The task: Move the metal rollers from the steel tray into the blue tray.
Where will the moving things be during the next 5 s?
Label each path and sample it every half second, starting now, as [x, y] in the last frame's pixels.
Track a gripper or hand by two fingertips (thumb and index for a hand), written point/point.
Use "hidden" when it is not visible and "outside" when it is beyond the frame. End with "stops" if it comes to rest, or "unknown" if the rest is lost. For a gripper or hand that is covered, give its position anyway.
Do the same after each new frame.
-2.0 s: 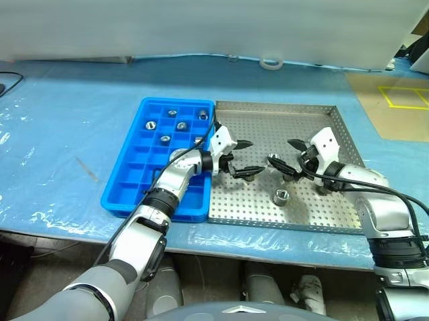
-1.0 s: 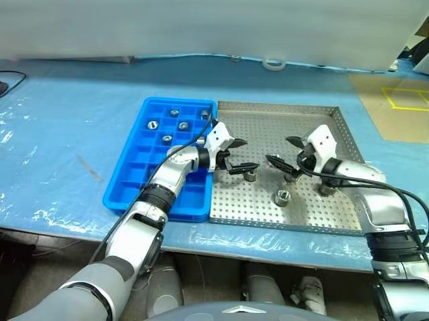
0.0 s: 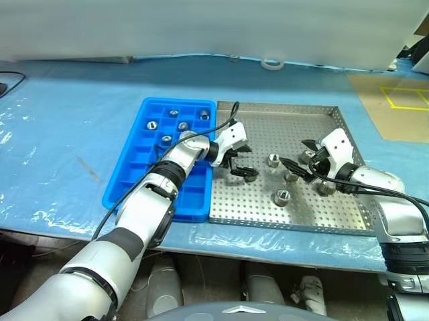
metal roller: [250, 175] [247, 176] [242, 134] [170, 146] [159, 130] [172, 128] [169, 143] hidden [132, 159] [127, 162] [116, 167]
metal roller: [273, 160] [270, 159] [268, 159] hidden hidden hidden hidden [286, 165] [268, 158] [264, 157] [255, 155]
metal roller: [282, 197] [279, 197] [278, 196] [301, 210] hidden [308, 215] [305, 210] [293, 202] [277, 194] [273, 194] [265, 191]
metal roller: [292, 175] [288, 173] [287, 173] hidden hidden hidden hidden [303, 180] [285, 172] [282, 171] [273, 167]
metal roller: [308, 156] [304, 155] hidden hidden [355, 183] [349, 178] [345, 175] hidden [301, 153] [297, 152] [287, 148]
metal roller: [326, 187] [322, 186] [322, 185] [357, 207] [372, 220] [366, 214] [363, 210] hidden [318, 183] hidden [307, 176]
blue compartment tray: [168, 156] [163, 158] [160, 157] [193, 153] [208, 152] [203, 152] [197, 151] [180, 154] [160, 157] [155, 159] [144, 163]
left gripper: [252, 150]/[259, 173] [251, 171]/[256, 186] [247, 128]/[256, 138] [168, 139]/[182, 144] [156, 122]/[172, 124] [169, 122]/[183, 125] [175, 117]/[198, 123] [212, 109]/[232, 120] [244, 117]/[262, 132] [254, 126]/[272, 142] [256, 132]/[274, 146]
right gripper: [301, 141]/[279, 158] [308, 148]/[284, 165] [270, 114]/[251, 130] [204, 120]/[198, 138] [200, 126]/[194, 144] [210, 125]/[203, 145] [227, 125]/[217, 143] [264, 131]/[246, 146] [300, 145]/[276, 157] [313, 152]/[287, 163] [324, 158]/[296, 168]

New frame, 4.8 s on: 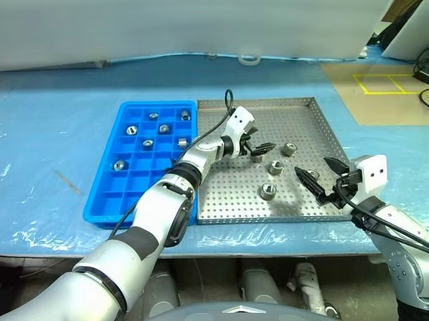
metal roller: [119, 165] [112, 169] [109, 171] [110, 170] hidden hidden hidden [187, 143] [170, 146] [136, 158] [122, 164]
metal roller: [257, 156] [252, 154] [249, 147] [247, 136] [223, 130] [184, 126] [174, 149] [169, 170] hidden [111, 202] [111, 203]
metal roller: [267, 191] [262, 190] [260, 189] [261, 189] [276, 196] [300, 207] hidden hidden [296, 203] [279, 195] [267, 189]
metal roller: [276, 168] [269, 165] [267, 165] [268, 165] hidden hidden hidden [343, 202] [321, 189] [287, 172] [275, 166]
metal roller: [290, 149] [282, 147] [279, 146] [280, 146] [301, 155] [334, 169] [347, 178] [361, 187] hidden [288, 148] [289, 148]
metal roller: [310, 177] [303, 174] [301, 173] [302, 173] [321, 184] [353, 202] [365, 213] [378, 225] hidden [309, 175] [309, 176]
blue compartment tray: [147, 161] [139, 165] [136, 166] [137, 165] [157, 161] [190, 154] [200, 153] [212, 153] [197, 153] [163, 158] [149, 161]
left gripper: [258, 129]/[276, 144] [253, 136]/[270, 147] [249, 135]/[265, 144] [246, 129]/[261, 136] [221, 125]/[236, 131] [180, 122]/[196, 126] [164, 139]/[184, 143] [154, 152]/[176, 160] [181, 140]/[203, 154] [231, 137]/[249, 156] [261, 154]/[274, 176]
right gripper: [323, 157]/[295, 167] [326, 159]/[297, 169] [321, 156]/[292, 166] [311, 149]/[284, 160] [272, 138]/[253, 152] [216, 124]/[207, 142] [205, 130]/[199, 150] [198, 135]/[193, 156] [232, 137]/[221, 155] [282, 147]/[262, 160] [303, 154]/[278, 165]

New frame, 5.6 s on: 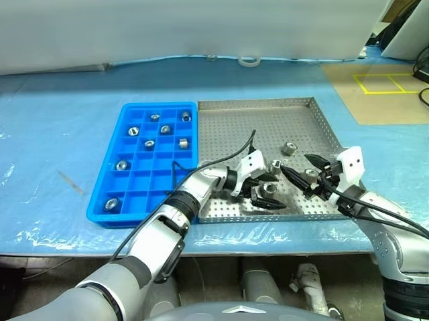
metal roller: [122, 165] [119, 167] [119, 163] [127, 143] hidden [149, 131] [153, 133] [158, 136] [163, 140] [166, 153] hidden
metal roller: [111, 204] [110, 205] [106, 201] [98, 175] [106, 163] hidden hidden hidden [139, 167] [146, 188] hidden
metal roller: [268, 190] [267, 189] [256, 175] [214, 143] [169, 133] [143, 140] hidden hidden hidden hidden hidden
metal roller: [276, 167] [274, 166] [276, 167] [292, 176] hidden hidden hidden hidden hidden hidden [324, 188]
metal roller: [290, 149] [287, 148] [285, 147] hidden hidden [336, 170] [336, 170] [337, 170] [339, 170] [330, 163] hidden
metal roller: [310, 177] [308, 175] [306, 174] hidden hidden [355, 205] hidden hidden hidden hidden [359, 208]
blue compartment tray: [149, 161] [147, 162] [145, 160] [148, 149] [157, 147] [167, 146] [172, 147] [179, 149] [186, 150] [190, 156] [192, 160]
left gripper: [279, 180]/[287, 207] [272, 180]/[279, 201] [259, 168]/[268, 182] [212, 136]/[226, 144] [164, 127]/[180, 129] [137, 135]/[153, 135] [148, 138]/[165, 140] [176, 138]/[195, 145] [204, 138]/[225, 149] [229, 142]/[248, 154] [237, 143]/[250, 160]
right gripper: [304, 155]/[280, 166] [302, 154]/[277, 166] [284, 148]/[263, 160] [243, 137]/[228, 153] [224, 135]/[213, 153] [216, 137]/[209, 158] [227, 140]/[218, 161] [247, 144]/[234, 163] [266, 148]/[249, 165] [272, 146]/[253, 161] [296, 132]/[275, 141]

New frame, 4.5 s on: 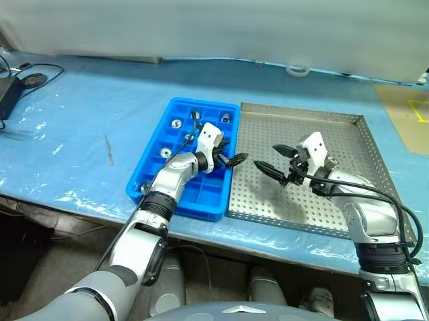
metal roller: [166, 153] hidden [150, 155] hidden hidden [175, 146] [179, 145] hidden [149, 153] stops
metal roller: [146, 188] hidden hidden hidden hidden [160, 179] [163, 177] hidden hidden hidden hidden
metal roller: hidden [324, 188] [310, 177] [289, 154] [265, 128] [231, 134] [221, 144] [213, 150] hidden [186, 154] [186, 154]
metal roller: [330, 163] hidden [320, 158] hidden hidden [352, 176] [355, 177] hidden hidden [314, 156] [312, 156]
metal roller: hidden [359, 208] hidden hidden hidden [370, 210] [373, 213] [369, 209] [344, 191] [336, 186] [335, 185]
blue compartment tray: [190, 156] [192, 160] [180, 159] [180, 158] [184, 158] [199, 157] [207, 155] [204, 155] [182, 157] [175, 157] [175, 157]
left gripper: [229, 142]/[248, 154] [237, 143]/[250, 160] [250, 141]/[260, 164] [237, 138]/[248, 161] [217, 135]/[231, 157] [188, 144]/[205, 164] [177, 148]/[196, 167] [200, 146]/[217, 167] [234, 145]/[245, 169] [242, 148]/[252, 174] [241, 151]/[251, 176]
right gripper: [272, 146]/[253, 161] [296, 132]/[275, 141] [310, 156]/[287, 163] [291, 143]/[272, 150] [264, 121]/[251, 127] [230, 128]/[221, 138] [220, 138]/[213, 150] [236, 128]/[226, 141] [295, 132]/[276, 139] [324, 134]/[305, 142] [319, 148]/[301, 154]

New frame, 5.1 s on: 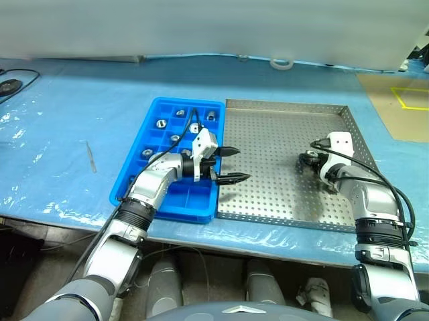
metal roller: [147, 153] [155, 150] [183, 144] [203, 141] [204, 141] [196, 142] [161, 148] [151, 151] [149, 152] [147, 153] hidden
metal roller: hidden hidden [167, 176] [184, 170] [186, 169] [179, 173] hidden hidden hidden hidden hidden
metal roller: hidden hidden [195, 165] [213, 162] [214, 162] [206, 162] hidden hidden hidden hidden hidden
metal roller: [186, 154] hidden hidden hidden [237, 152] [229, 151] hidden [187, 152] hidden hidden hidden
metal roller: [311, 156] [257, 125] [210, 148] [209, 164] [219, 185] [213, 190] [189, 192] [180, 195] [178, 197] stops
metal roller: [335, 185] hidden [378, 217] [398, 237] [397, 236] [384, 224] hidden [300, 104] hidden [235, 178] [235, 177]
blue compartment tray: [175, 157] [182, 156] [211, 155] [229, 155] [231, 155] [222, 155] [188, 155] [178, 156] stops
left gripper: [241, 151]/[251, 176] [213, 148]/[226, 172] [178, 157]/[198, 175] [165, 159]/[187, 177] [173, 154]/[194, 172] [196, 149]/[213, 171] [222, 144]/[236, 168] [235, 146]/[247, 170] [241, 143]/[251, 167] [239, 143]/[250, 167] [219, 140]/[231, 164]
right gripper: [316, 152]/[300, 156] [257, 120]/[245, 126] [208, 142]/[201, 154] [207, 157]/[201, 173] [218, 175]/[215, 194] [224, 166]/[223, 185] [262, 155]/[249, 170] [286, 144]/[267, 154] [299, 144]/[278, 153] [298, 143]/[278, 153] [259, 147]/[243, 160]
human hand: outside outside outside outside outside outside [379, 193]/[372, 173] [314, 123]/[306, 112] [255, 173]/[245, 159] [261, 173]/[243, 162] outside

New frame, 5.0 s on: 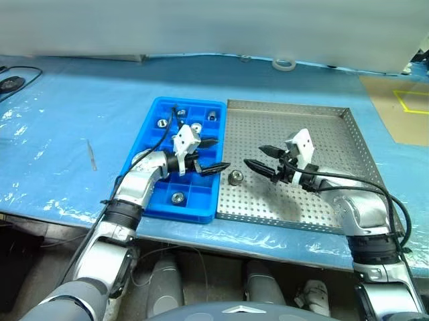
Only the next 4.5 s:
metal roller: hidden [154, 150] hidden [177, 143] [177, 144] hidden [143, 151] [143, 151] [147, 152] [149, 151]
metal roller: hidden hidden hidden [162, 176] hidden [149, 181] hidden hidden hidden hidden
metal roller: hidden hidden hidden [188, 165] [188, 165] [178, 168] [167, 171] [166, 171] [166, 172] hidden
metal roller: hidden [191, 154] [192, 153] [209, 151] [212, 151] [200, 151] [189, 154] [187, 155] hidden hidden
metal roller: [178, 198] [182, 196] [182, 195] [199, 192] [201, 191] [193, 192] [183, 194] stops
metal roller: [235, 177] [240, 178] [236, 155] [219, 162] [223, 172] [215, 176] [206, 175] stops
blue compartment tray: [176, 157] [181, 156] [182, 156] [201, 154] [204, 154] [192, 155] [180, 156] stops
left gripper: [219, 140]/[231, 164] [203, 142]/[217, 165] [194, 143]/[210, 164] [174, 147]/[194, 166] [179, 147]/[198, 165] [198, 128]/[217, 147] [207, 119]/[225, 136] [212, 116]/[229, 134] [217, 120]/[235, 139] [221, 123]/[238, 142]
right gripper: [259, 147]/[243, 160] [244, 167]/[236, 184] [238, 150]/[230, 160] [220, 156]/[216, 171] [221, 157]/[217, 176] [260, 140]/[247, 153] [287, 122]/[266, 131] [278, 124]/[257, 134] [272, 131]/[252, 143] [273, 130]/[253, 142]

